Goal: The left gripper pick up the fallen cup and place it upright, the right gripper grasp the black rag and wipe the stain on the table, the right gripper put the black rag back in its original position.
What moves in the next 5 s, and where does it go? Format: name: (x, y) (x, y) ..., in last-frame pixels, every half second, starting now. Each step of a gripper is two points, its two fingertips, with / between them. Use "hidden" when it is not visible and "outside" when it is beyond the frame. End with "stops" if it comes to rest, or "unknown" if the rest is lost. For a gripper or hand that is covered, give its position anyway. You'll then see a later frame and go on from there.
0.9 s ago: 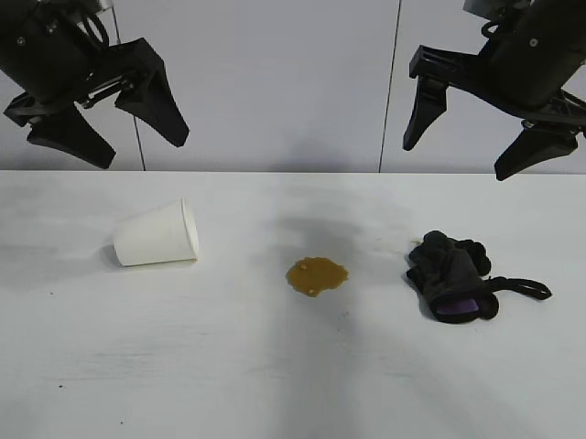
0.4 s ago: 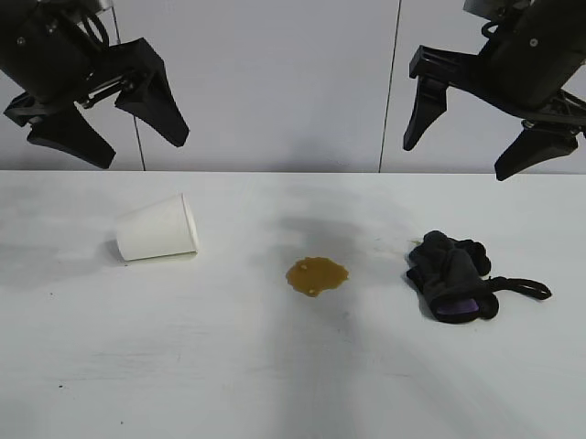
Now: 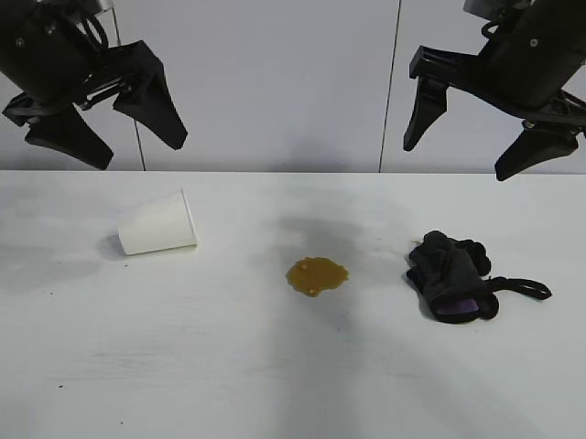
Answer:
white paper cup: (158, 225) (158, 228) (158, 231) (159, 234) (162, 233) (183, 196) (193, 202) (188, 241) (184, 252) stops
robot's left gripper: (133, 173)/(183, 158) (110, 149)/(140, 170) (181, 197)/(202, 224) (180, 233)/(192, 266) (182, 250)/(190, 273) (220, 184)/(233, 197) (214, 180)/(220, 197) (223, 233)/(228, 252) (221, 223)/(230, 242) (166, 152)/(205, 134) (128, 165)/(181, 150)
robot's right gripper: (423, 160)/(481, 177) (423, 159)/(480, 176) (422, 154)/(478, 170) (422, 154)/(478, 170) (422, 153)/(478, 169) (423, 155)/(479, 171) (424, 160)/(481, 176) (424, 161)/(482, 176) (424, 161)/(482, 176) (426, 161)/(483, 176) (459, 217)/(521, 223)

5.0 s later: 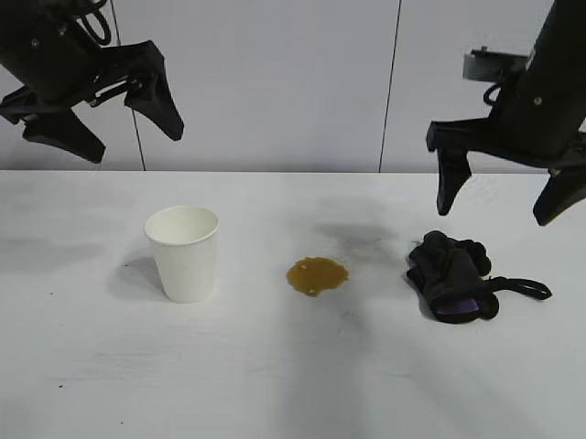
black rag: (458, 278) (457, 278) (454, 277) (370, 248) (328, 259) (409, 250) (356, 272) (374, 270) (428, 267) (449, 278) (451, 280)
robot's left gripper: (128, 165)/(181, 150) (144, 173)/(197, 159) (143, 175)/(197, 161) (143, 175)/(197, 161) (143, 175)/(197, 161) (143, 173)/(196, 160) stops
robot's right gripper: (459, 217)/(521, 223) (449, 257)/(499, 262) (458, 287)/(465, 287) (361, 235)/(366, 236) (309, 280)/(314, 281) (422, 254)/(426, 254) (351, 278)/(355, 278) (365, 277)/(369, 278) (441, 272)/(461, 276) (432, 190)/(485, 208) (436, 185)/(490, 206)

